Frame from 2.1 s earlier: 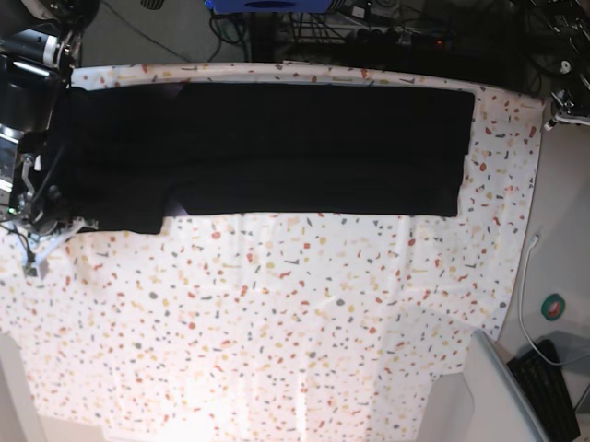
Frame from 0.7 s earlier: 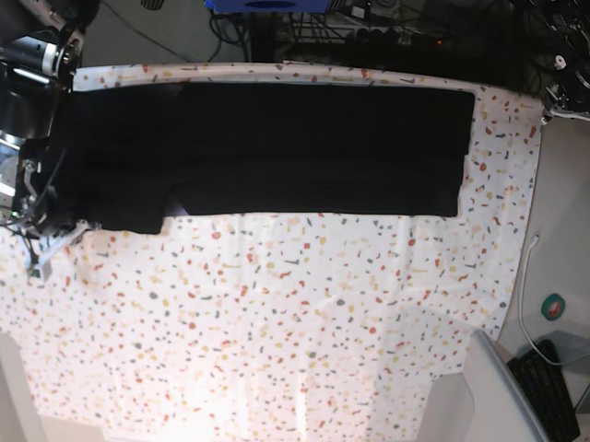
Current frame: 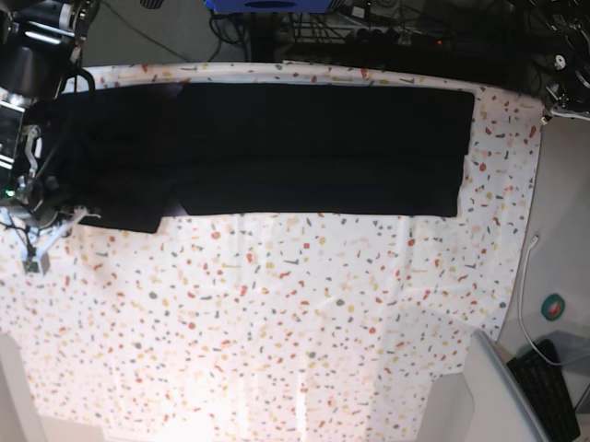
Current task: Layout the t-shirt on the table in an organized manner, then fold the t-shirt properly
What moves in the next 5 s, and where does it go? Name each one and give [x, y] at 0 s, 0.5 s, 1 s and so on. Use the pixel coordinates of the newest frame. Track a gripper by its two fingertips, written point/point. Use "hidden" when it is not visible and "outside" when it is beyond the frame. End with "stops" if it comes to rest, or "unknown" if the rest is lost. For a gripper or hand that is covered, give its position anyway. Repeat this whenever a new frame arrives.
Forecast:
robot's left gripper: [553, 113]/[553, 113] [553, 112]/[553, 112] [554, 116]/[554, 117] [554, 118]/[554, 119] [436, 178]/[436, 178] [415, 177]/[414, 177] [415, 176]/[414, 176] [415, 176]/[415, 176] [418, 176]/[418, 176] [456, 176]/[455, 176] [505, 178]/[486, 181]
robot's right gripper: [64, 238]/[64, 238] [78, 196]/[77, 196] [78, 164]/[77, 164] [75, 151]/[73, 151] [58, 221]/[57, 221] [49, 213]/[48, 213] [11, 216]/[10, 216] [31, 208]/[30, 207] [52, 203]/[52, 203] [31, 226]/[30, 226] [31, 220]/[30, 220]

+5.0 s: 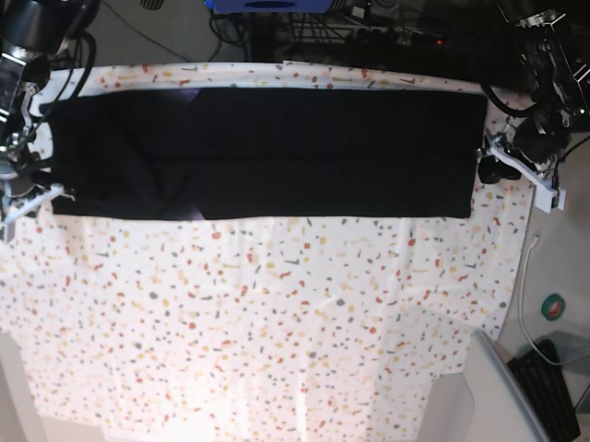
black t-shirt: [265, 154] [265, 154] [265, 154] [265, 154] [268, 154] [276, 159] [238, 157] [232, 157] stops
robot's left gripper: [505, 178]/[486, 181] [507, 156]/[469, 162] [488, 159]/[454, 170] [460, 169]/[432, 175] [461, 173]/[458, 173] [438, 182]/[434, 182] [333, 176]/[329, 175] [318, 179]/[314, 179] stops
robot's right gripper: [31, 220]/[30, 220] [36, 206]/[36, 206] stops

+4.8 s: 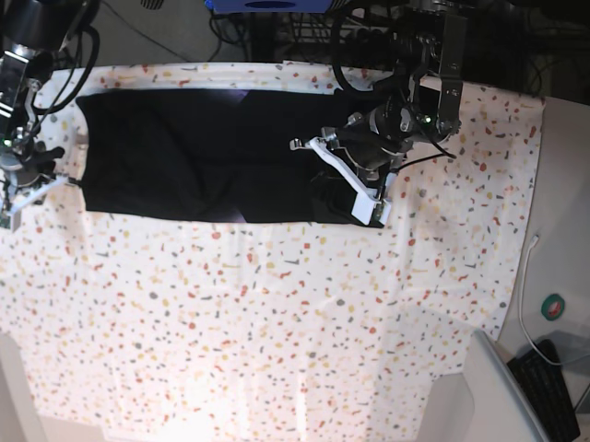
robot's left gripper: [315, 179]/[311, 179] [307, 177]/[303, 177] [308, 179]/[305, 179] [303, 185]/[300, 185] [308, 185]/[295, 185] [253, 174]/[225, 166] [471, 194]/[471, 194] [578, 115]/[578, 115] [565, 109]/[565, 109] [565, 107]/[565, 107] [559, 102]/[559, 102]
robot's right gripper: [37, 206]/[37, 206] [37, 206]/[37, 206] [37, 206]/[37, 206] [37, 206]/[37, 206] [37, 206]/[37, 206] [37, 206]/[37, 206] [146, 178]/[145, 178] [282, 118]/[257, 136] [288, 119]/[263, 137] [276, 133]/[275, 134] [263, 139]/[261, 140]

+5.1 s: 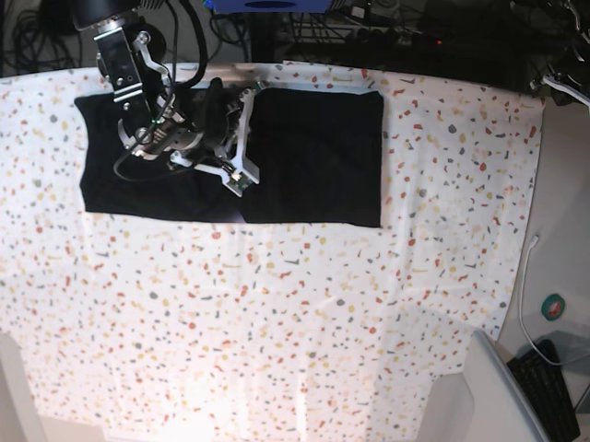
robot's left gripper: [559, 102]/[559, 102] [560, 109]/[560, 109] [560, 109]/[560, 109] [531, 125]/[531, 125] [380, 173]/[380, 173] [385, 159]/[385, 159] [439, 141]/[439, 141] [501, 127]/[501, 127] [496, 118]/[496, 118] stops
robot's right gripper: [256, 140]/[255, 141] [254, 141]/[253, 142] [237, 145]/[228, 150] [252, 164]/[232, 173] [263, 222]/[262, 222] [237, 218]/[237, 218] [236, 232]/[219, 235] [245, 228]/[222, 231] [254, 226]/[231, 229] [251, 224]/[230, 224] [260, 217]/[253, 218]

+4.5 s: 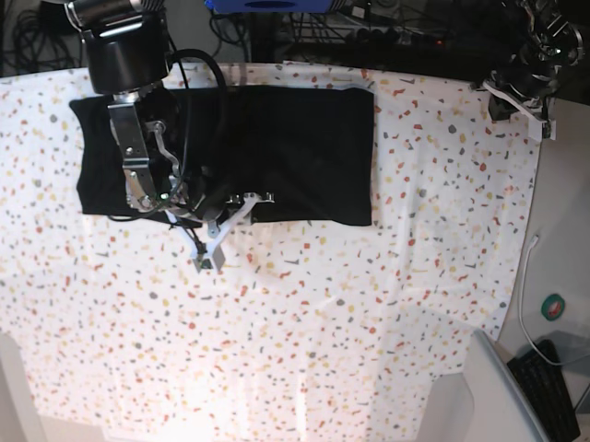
black t-shirt: [227, 155] [226, 155] [226, 156] [225, 157] [225, 157] [225, 157] [225, 157] [225, 157] [218, 158] [201, 161] [184, 163]
robot's left gripper: [496, 118]/[496, 118] [496, 118]/[496, 118] [496, 119]/[496, 119] [492, 121]/[492, 121] [492, 123]/[492, 123] [458, 139]/[457, 139] [414, 165]/[414, 165] [396, 168]/[396, 168] [393, 167]/[393, 167] [350, 171]/[350, 171] [280, 158]/[280, 158]
robot's right gripper: [251, 224]/[230, 224] [260, 217]/[253, 218] [243, 226]/[241, 226] [243, 217]/[241, 217] [225, 234]/[203, 232] [76, 204]/[45, 194] [80, 171]/[52, 163] [109, 176]/[84, 166] [123, 167]/[98, 157] [132, 160]/[122, 158] [95, 192]/[92, 191]

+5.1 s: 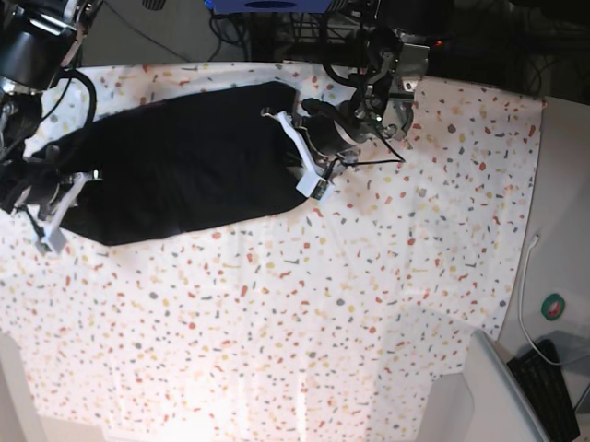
black t-shirt: [181, 164] [195, 164] [210, 163] [224, 163] [228, 163] [231, 162] stops
robot's left gripper: [273, 158]/[273, 158] [272, 167]/[272, 167] [273, 167]/[273, 167] [280, 169]/[280, 169] [281, 170]/[280, 170] [281, 170]/[281, 170] [281, 170]/[281, 170] [282, 170]/[282, 170] [298, 175]/[297, 175] [304, 171]/[303, 171] [417, 145]/[417, 145]
robot's right gripper: [97, 199]/[94, 199] [155, 201]/[151, 202] [211, 183]/[207, 184] [235, 179]/[231, 180] [240, 174]/[236, 175] [243, 166]/[239, 168] [264, 161]/[260, 162] [259, 171]/[255, 172] [260, 178]/[256, 179] [257, 181]/[253, 182] [282, 177]/[244, 184]

